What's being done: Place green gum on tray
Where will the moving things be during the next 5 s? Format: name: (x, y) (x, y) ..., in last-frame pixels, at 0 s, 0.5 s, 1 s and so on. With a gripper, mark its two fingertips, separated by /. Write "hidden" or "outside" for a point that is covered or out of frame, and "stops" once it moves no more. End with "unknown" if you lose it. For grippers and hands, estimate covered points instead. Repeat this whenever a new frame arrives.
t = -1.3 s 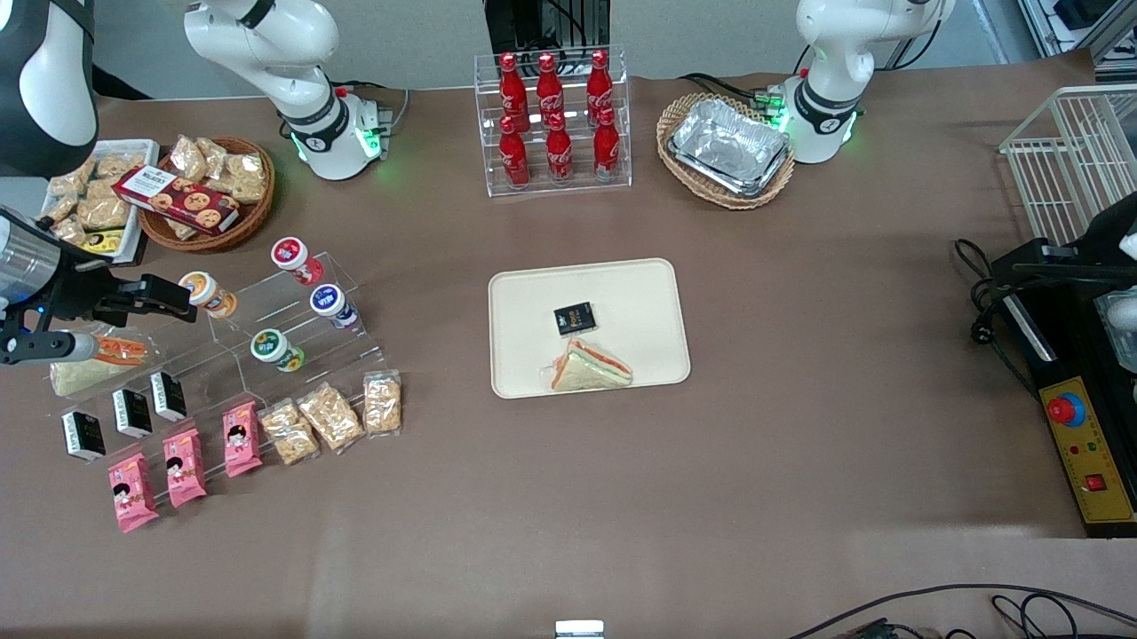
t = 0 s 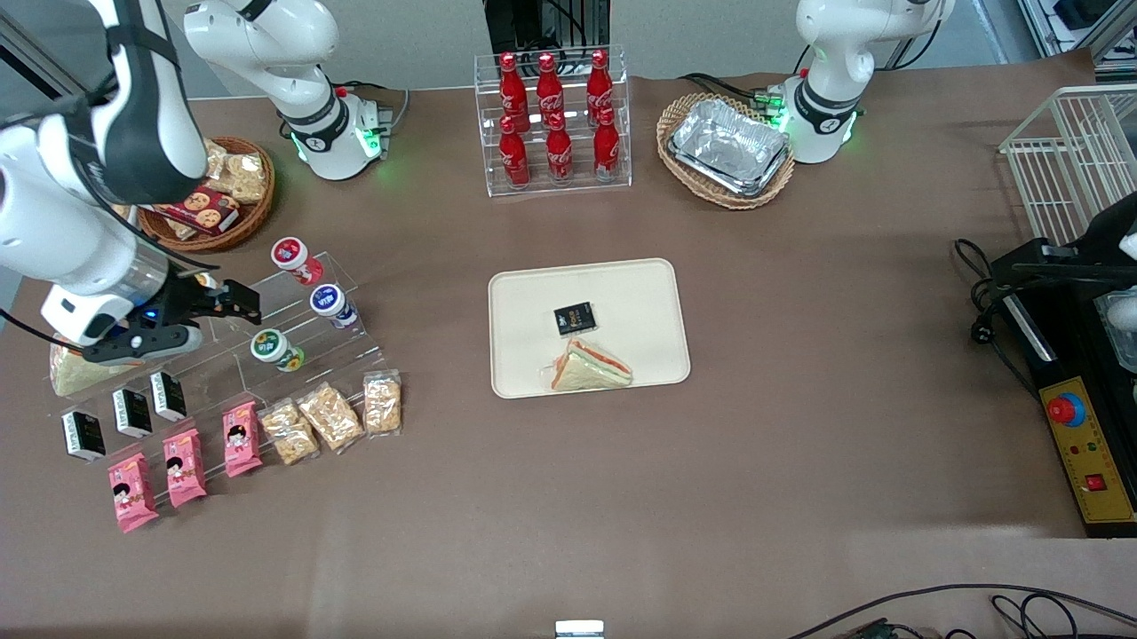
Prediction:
green gum bottle: (277, 350) (277, 350) (277, 350) (278, 350) (280, 350) (275, 351) (226, 341) (248, 298) (349, 289) (450, 280) (512, 279)
gripper: (200, 332)/(257, 320) (229, 352)/(282, 339) (242, 358)/(292, 345) (249, 358)/(296, 345) (261, 357)/(291, 349) (252, 359)/(283, 350) (192, 347)/(228, 337) (204, 299)/(242, 293) (347, 276)/(383, 278) (450, 282)/(482, 287) (498, 278)/(525, 285)

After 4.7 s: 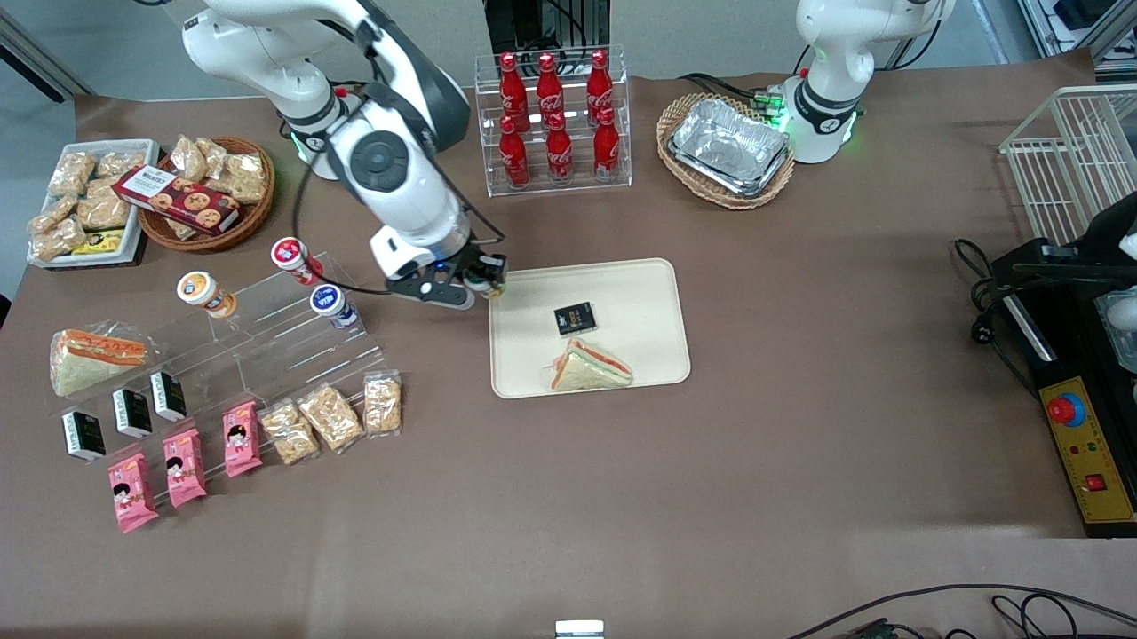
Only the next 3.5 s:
green gum bottle: (485, 277) (517, 281) (524, 288) stops
gripper: (468, 279)/(497, 284) (505, 282)/(531, 289) (509, 289)/(537, 297) (501, 286)/(541, 299) (493, 291)/(536, 303) (446, 292)/(500, 300) (290, 325)/(357, 316) (138, 343)/(206, 334)

